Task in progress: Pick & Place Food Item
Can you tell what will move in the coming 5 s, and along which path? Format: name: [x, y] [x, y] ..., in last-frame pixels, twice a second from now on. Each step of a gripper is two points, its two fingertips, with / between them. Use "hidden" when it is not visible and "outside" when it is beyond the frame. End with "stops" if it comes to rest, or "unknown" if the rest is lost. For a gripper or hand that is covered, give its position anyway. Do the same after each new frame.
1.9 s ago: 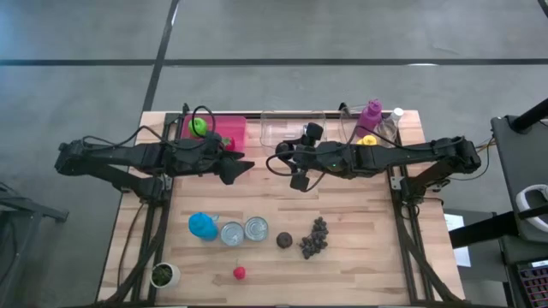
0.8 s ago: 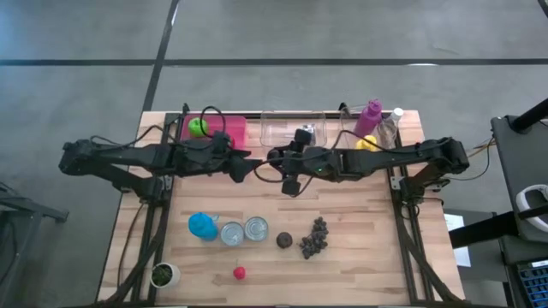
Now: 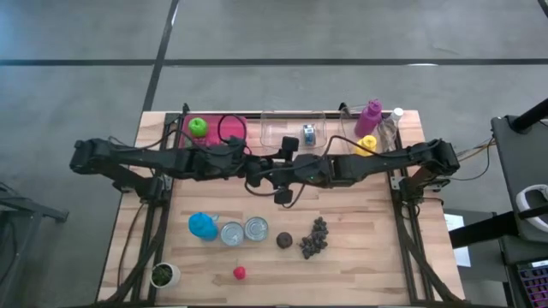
robot's left gripper: [263, 158]/[275, 166] [264, 159]/[275, 166] [266, 160]/[273, 165] [266, 160]/[273, 165] [266, 160]/[273, 165] [266, 160]/[273, 164] [265, 159]/[272, 164] [245, 153]/[254, 156] [212, 129]/[223, 129] [210, 130]/[220, 128] [207, 131]/[218, 128]
robot's right gripper: [261, 171]/[263, 157] [261, 171]/[263, 157] [262, 171]/[264, 157] [261, 172]/[264, 155] [261, 173]/[264, 154] [262, 173]/[267, 151] [264, 176]/[268, 154] [276, 170]/[283, 148] stops

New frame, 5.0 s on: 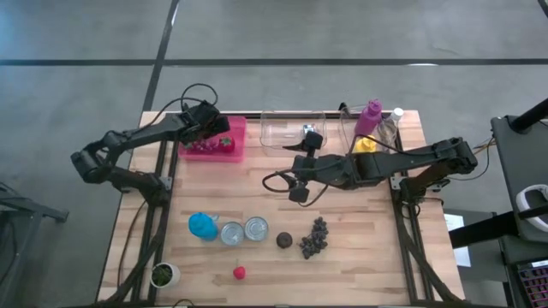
robot's left gripper: [207, 131]/[218, 128] [203, 132]/[222, 126] [209, 120]/[225, 120] [220, 132]/[233, 141] [231, 151]/[239, 168] [233, 159]/[239, 176] [239, 181]/[241, 200] [240, 177]/[242, 194] [235, 168]/[237, 186] stops
robot's right gripper: [277, 170]/[284, 148] [277, 170]/[284, 148] [288, 168]/[296, 146] [295, 175]/[301, 154] [295, 193]/[296, 174] [288, 197]/[289, 187] [285, 197]/[286, 190] [275, 202]/[276, 197] [258, 212]/[258, 210] [256, 220]/[256, 220] [259, 217]/[259, 217]

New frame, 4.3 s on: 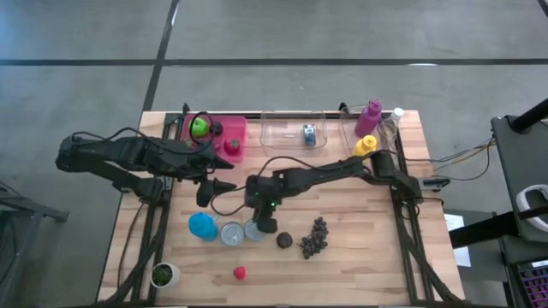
silver tin can: [256, 228] [257, 228] [265, 216] [272, 204] stops
robot's right gripper: [254, 219]/[254, 219] [258, 219]/[258, 219] [267, 205]/[267, 205] [276, 195]/[276, 195] [277, 190]/[277, 190] stops

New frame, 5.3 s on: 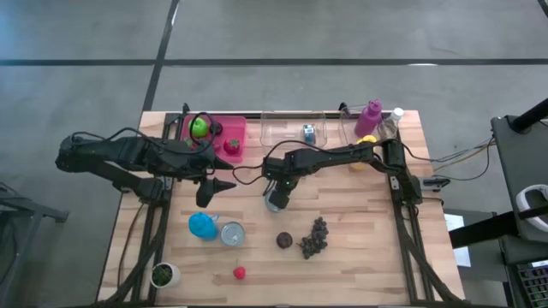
silver tin can: [276, 201] [277, 200] [279, 198] [281, 197] [282, 197] stops
robot's left gripper: [234, 168]/[236, 185] [234, 168]/[236, 186] [234, 168]/[236, 185] [234, 168]/[236, 185] [234, 168]/[236, 185] [243, 173]/[247, 190] [247, 183]/[253, 199] [257, 184]/[263, 197] [266, 186]/[273, 199] [273, 185]/[279, 198] [273, 183]/[279, 195]
robot's right gripper: [281, 190]/[281, 190] [284, 189]/[284, 189] [288, 190]/[288, 190] [289, 191]/[289, 191] [293, 192]/[293, 192] [292, 191]/[292, 191] [292, 191]/[292, 191] [291, 191]/[291, 191] [291, 190]/[291, 190] [290, 187]/[290, 187] [290, 182]/[290, 182]

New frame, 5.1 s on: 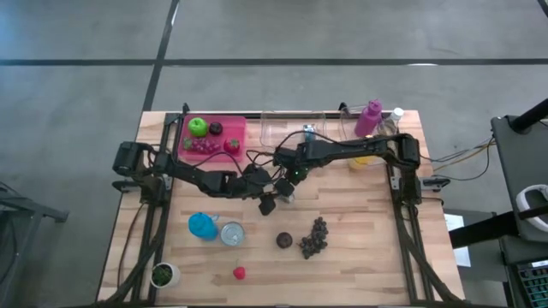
robot's left gripper: [272, 182]/[279, 195] [272, 182]/[279, 196] [273, 182]/[279, 194] [273, 181]/[279, 194] [273, 184]/[278, 196] [261, 182]/[266, 193] [252, 174]/[256, 186] stops
robot's right gripper: [290, 180]/[290, 180] [297, 165]/[297, 165] [298, 175]/[298, 175] [295, 183]/[299, 178] [291, 196]/[298, 186] [286, 189]/[294, 181] [277, 193]/[286, 185] [278, 193]/[286, 185] [279, 194]/[286, 186] [279, 197]/[286, 188] [282, 198]/[286, 193]

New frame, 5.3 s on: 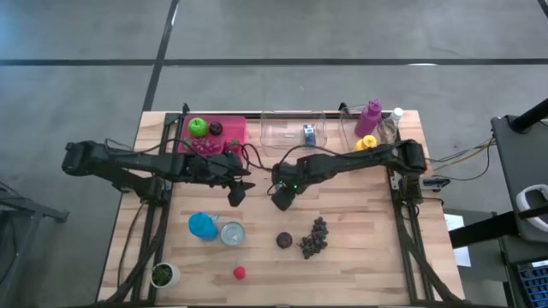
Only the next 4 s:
silver tin can: [284, 191] [299, 145] [302, 135] [296, 133] stops
robot's right gripper: [284, 193]/[288, 189] [297, 148]/[302, 145] [294, 133]/[300, 132] [291, 128]/[297, 128] [290, 132]/[296, 131] [290, 134]/[296, 133] [290, 136]/[299, 135] [288, 135]/[299, 133] [286, 131]/[299, 129]

